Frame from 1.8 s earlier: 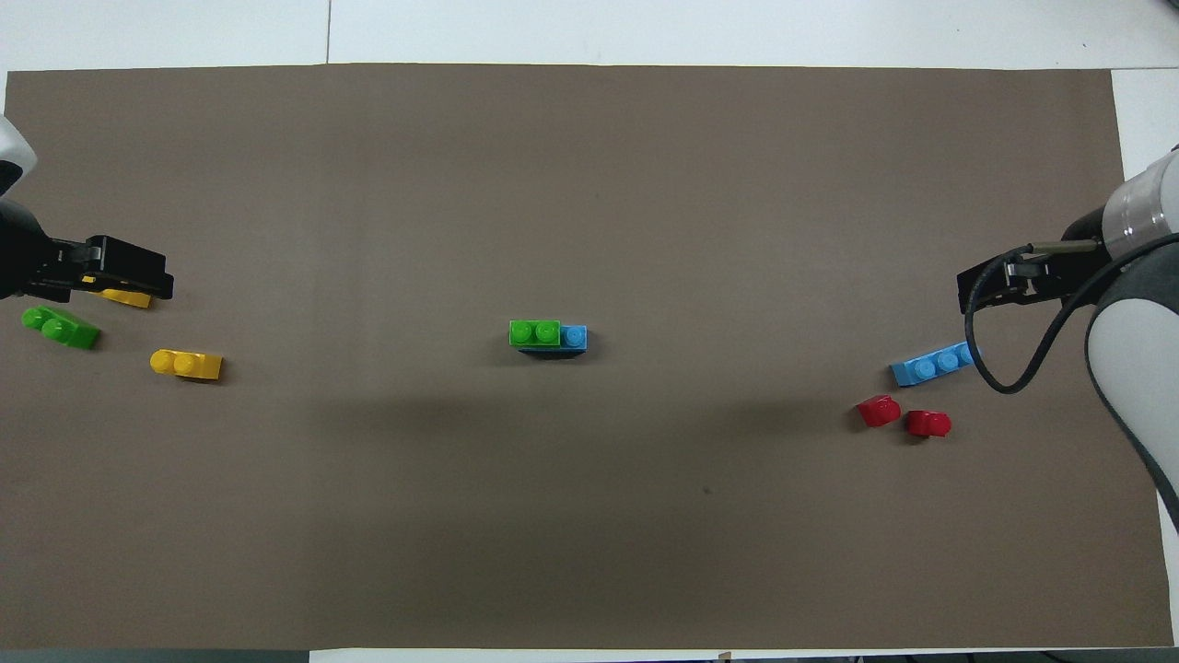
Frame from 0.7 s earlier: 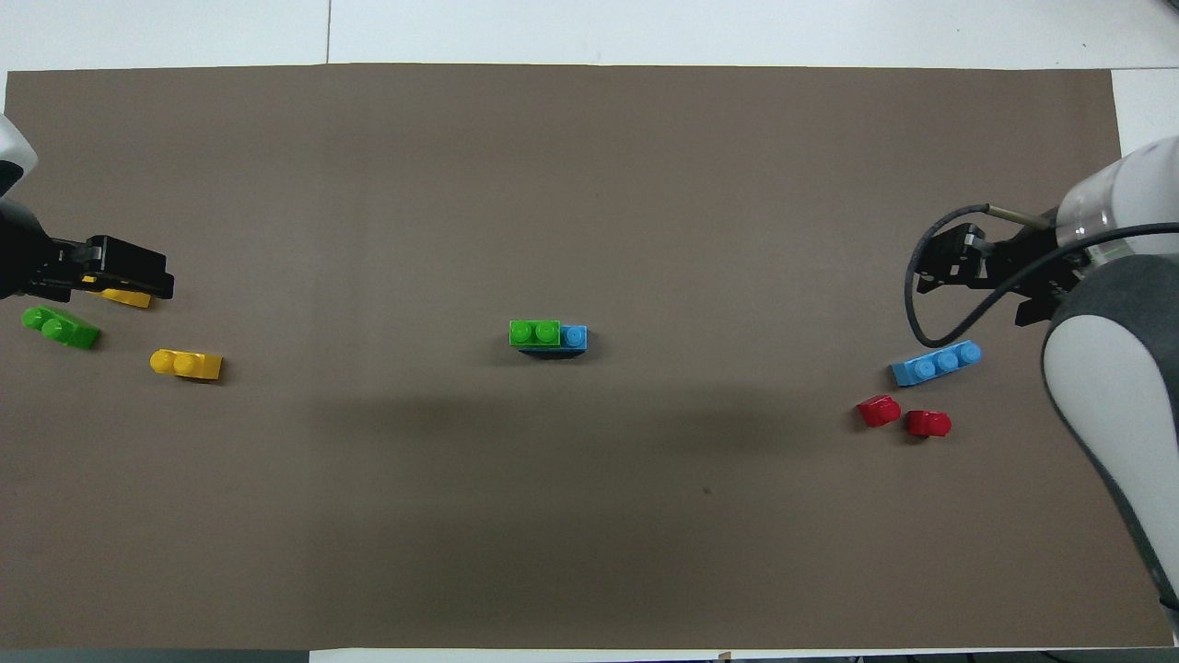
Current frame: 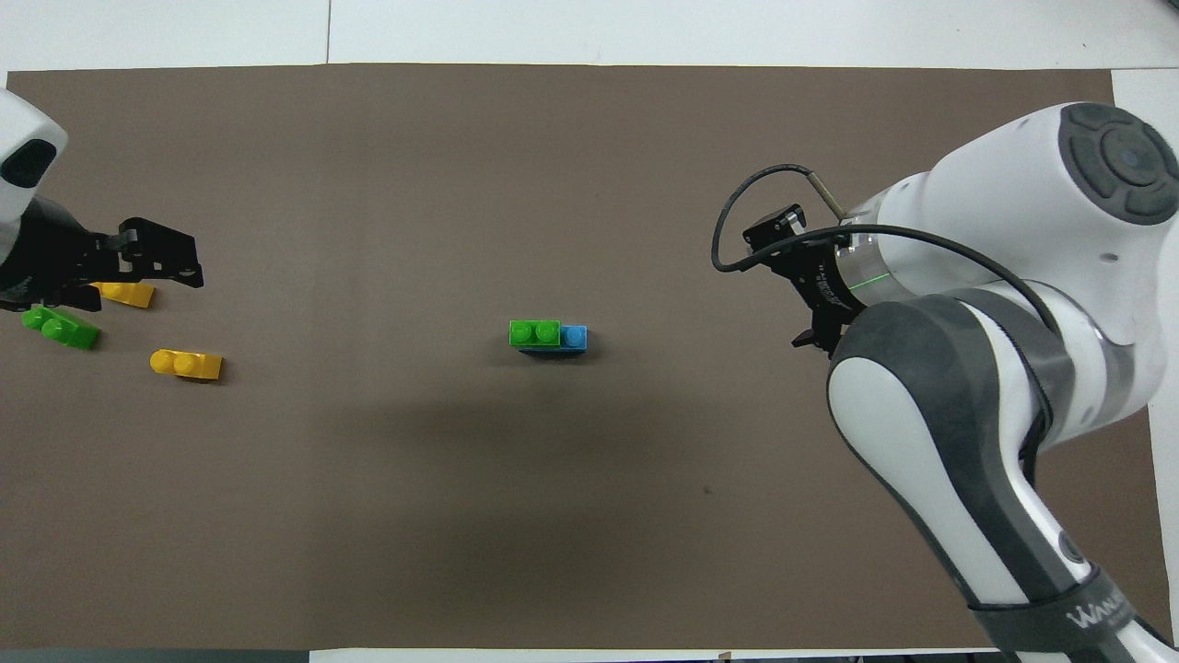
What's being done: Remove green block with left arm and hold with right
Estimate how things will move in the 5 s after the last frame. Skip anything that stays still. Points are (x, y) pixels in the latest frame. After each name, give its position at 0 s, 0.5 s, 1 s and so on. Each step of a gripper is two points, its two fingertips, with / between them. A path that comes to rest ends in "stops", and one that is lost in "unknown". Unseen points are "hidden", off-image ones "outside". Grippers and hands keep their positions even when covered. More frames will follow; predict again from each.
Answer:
green block: (534, 333) (534, 333) (534, 333) (534, 333) (534, 333) (534, 333) (536, 335) (540, 336) (540, 334) (518, 320) (467, 298)
long blue block: (551, 341) (551, 341) (551, 341) (551, 341) (551, 341) (551, 341) (552, 341) (553, 339) (554, 336) (553, 333) (569, 322)
robot's left gripper: (190, 274)/(94, 297) (280, 271)/(202, 329) (376, 297)/(348, 381) (470, 324)/(467, 405) (517, 317)/(525, 390) (519, 310)/(528, 380) (523, 305)/(533, 372) (522, 305)/(530, 365) (527, 322)/(530, 346) (521, 314)/(524, 339) (442, 279)/(445, 306)
robot's right gripper: (800, 336)/(750, 267) (684, 367)/(654, 296) (651, 375)/(635, 304) (604, 373)/(597, 306) (595, 372)/(588, 307) (584, 373)/(578, 314) (582, 352)/(580, 328) (585, 350)/(583, 326) (586, 348)/(584, 324) (584, 342)/(582, 318) (600, 332)/(597, 308)

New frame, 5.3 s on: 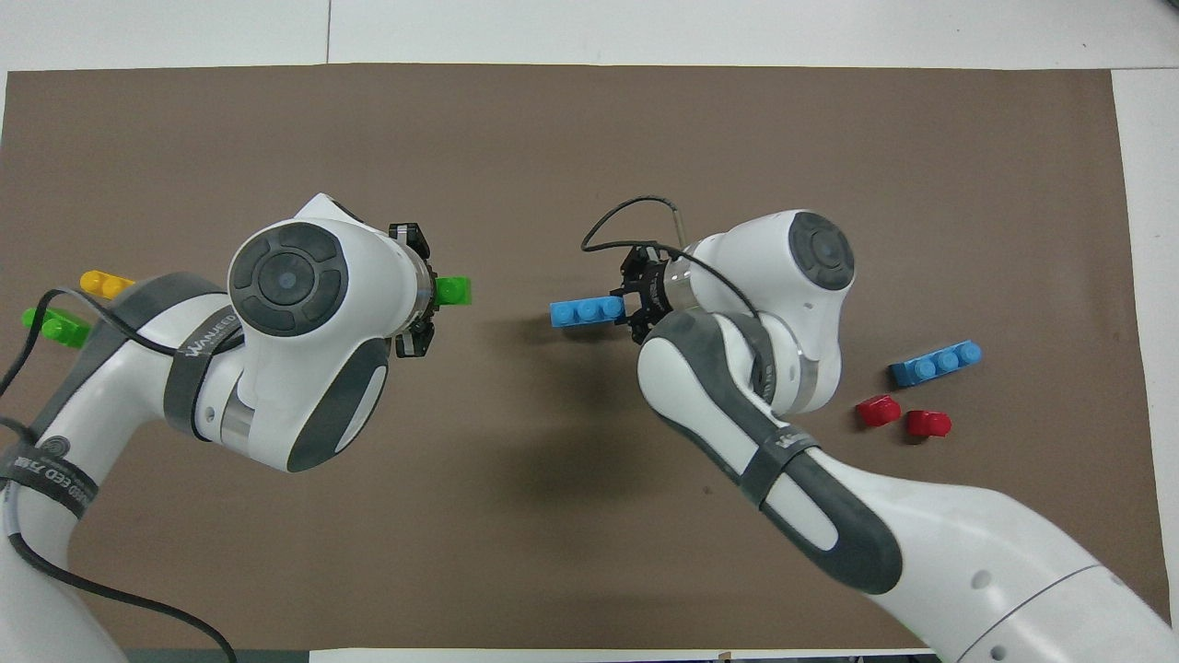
green block: (438, 289) (294, 265) (225, 258) (216, 243) (210, 241) stops
long blue block: (588, 311) (815, 277) (863, 289) (863, 294) stops
robot's left gripper: (405, 266)/(406, 293) (282, 245)/(280, 271) (212, 244)/(207, 269) (209, 225)/(204, 249) (200, 227)/(194, 249) (201, 215)/(181, 263) (170, 193)/(129, 250) (146, 217)/(72, 257) (108, 263)/(14, 287) (122, 280)/(22, 291) (122, 286)/(22, 292)
robot's right gripper: (674, 293)/(669, 269) (859, 276)/(853, 252) (897, 297)/(891, 274) (891, 301)/(884, 278) (905, 314)/(888, 251) (940, 298)/(907, 232) (1018, 318)/(931, 290) (1068, 307)/(971, 308) (1076, 313)/(979, 314) (1079, 323)/(981, 323) (1079, 323)/(982, 324)

